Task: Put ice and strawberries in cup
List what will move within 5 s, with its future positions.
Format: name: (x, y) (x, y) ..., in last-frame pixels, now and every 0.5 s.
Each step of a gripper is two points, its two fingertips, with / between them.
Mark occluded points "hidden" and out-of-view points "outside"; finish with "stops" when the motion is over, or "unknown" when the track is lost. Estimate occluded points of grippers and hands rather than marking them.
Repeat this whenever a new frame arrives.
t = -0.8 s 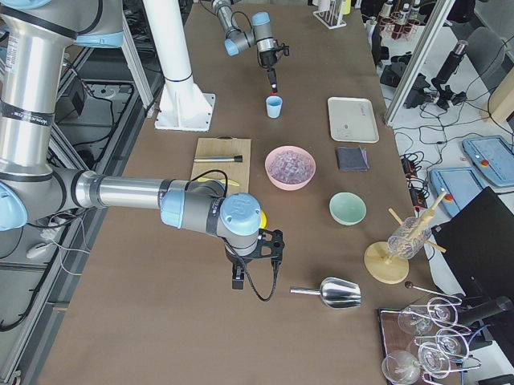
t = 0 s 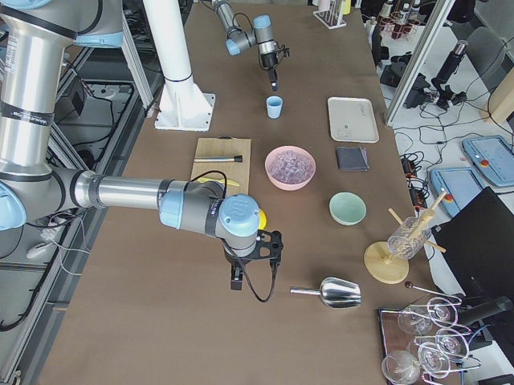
robot's left gripper: (275, 90)/(273, 93) (288, 64)/(286, 68) (297, 25)/(291, 31) outside/(289, 5) outside outside stops

